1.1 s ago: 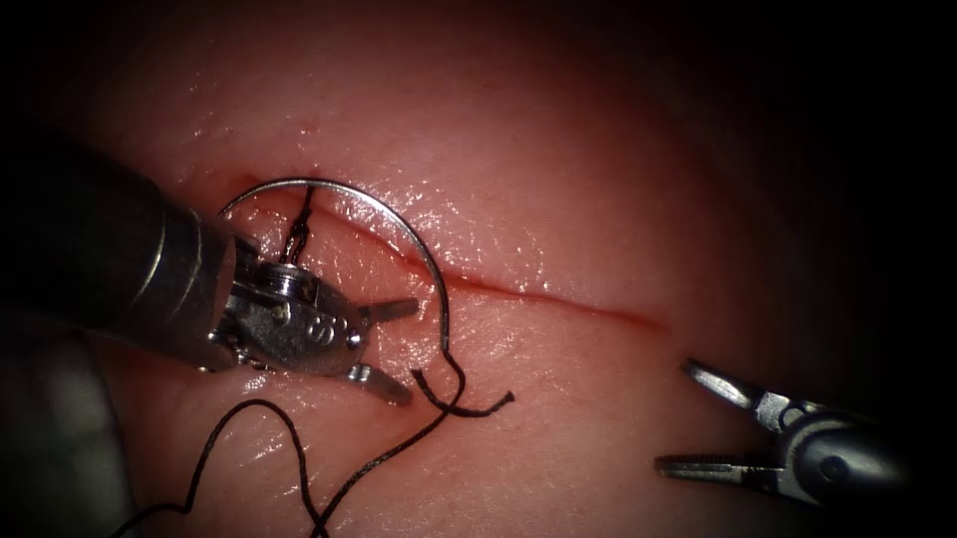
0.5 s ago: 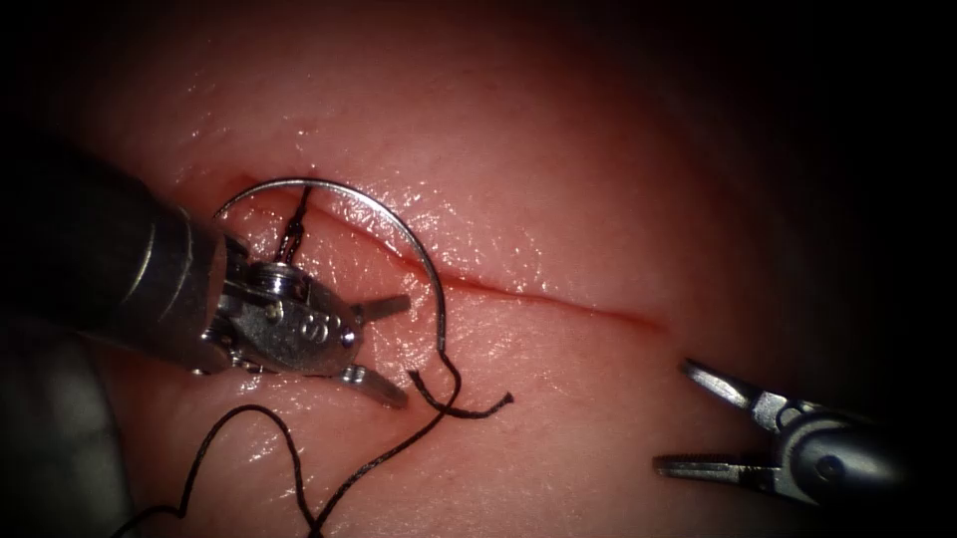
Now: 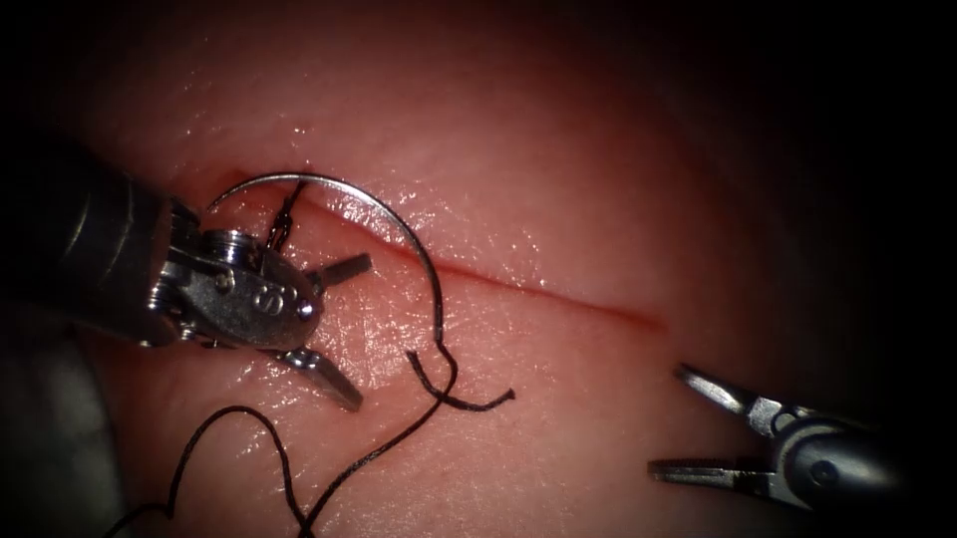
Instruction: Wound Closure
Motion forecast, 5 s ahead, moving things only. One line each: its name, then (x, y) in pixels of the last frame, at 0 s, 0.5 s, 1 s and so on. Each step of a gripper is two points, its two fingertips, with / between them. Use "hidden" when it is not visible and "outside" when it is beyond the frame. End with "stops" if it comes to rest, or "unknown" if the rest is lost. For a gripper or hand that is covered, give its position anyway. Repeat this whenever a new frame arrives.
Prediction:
curved needle with black thread: (347, 235) (351, 235) (354, 235) (374, 225) (404, 208) (403, 174) (412, 166) (427, 167) (437, 173) (445, 190) (465, 220)
left gripper: (369, 262)/(357, 405) (370, 215)/(362, 341) (371, 169)/(366, 278) (373, 166)/(371, 244) (376, 191)/(377, 229) (371, 165)/(371, 195) (379, 165)/(385, 195) (392, 175)/(404, 206) (403, 187)/(421, 218) (415, 206)/(436, 235) (432, 238)/(456, 265)
right gripper: (676, 369)/(649, 469) (669, 373)/(642, 472) (662, 378)/(635, 475) (659, 381)/(632, 478) (658, 384)/(631, 479) (658, 388)/(631, 482) (668, 357)/(631, 449) (680, 318)/(630, 406) (684, 272)/(622, 355) (665, 222)/(594, 294) (601, 187)/(526, 256)

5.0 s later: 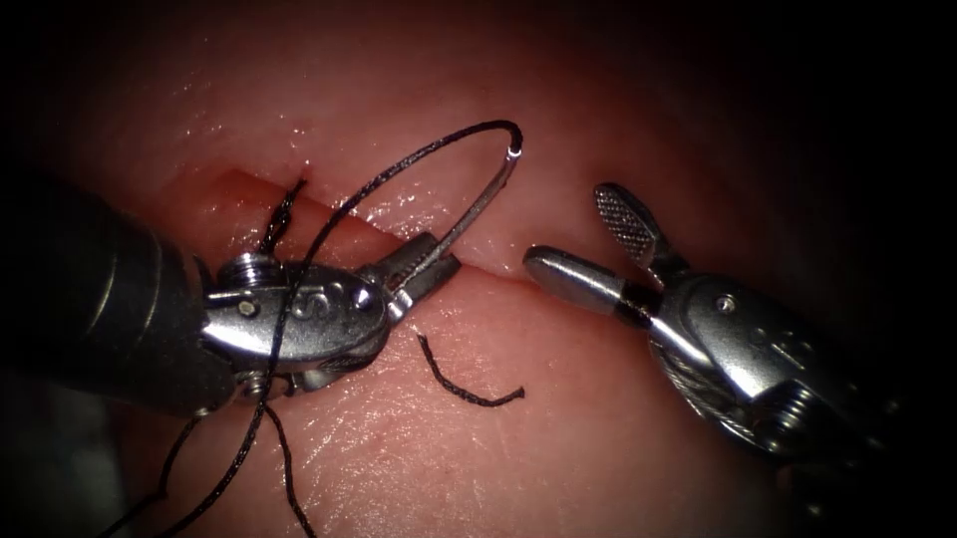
curved needle with black thread: (465, 220) (477, 230) (488, 229) (493, 231) (476, 247) (468, 266) (484, 269) (550, 276) (560, 304) (555, 314) (517, 299)
left gripper: (432, 238)/(456, 265) (446, 247)/(471, 275) (456, 249)/(480, 276) (456, 254)/(481, 280) (452, 248)/(484, 281) (447, 244)/(495, 294) (395, 211)/(507, 368) (365, 194)/(443, 375) (362, 203)/(399, 346) (344, 202)/(360, 308) (353, 248)/(354, 269)
right gripper: (601, 187)/(526, 256) (552, 166)/(471, 236) (531, 157)/(449, 222) (514, 166)/(433, 232) (472, 189)/(439, 217) (478, 187)/(453, 209) (504, 181)/(481, 202) (580, 170)/(558, 199) (580, 197)/(563, 227) (549, 209)/(534, 245) (498, 191)/(486, 232)

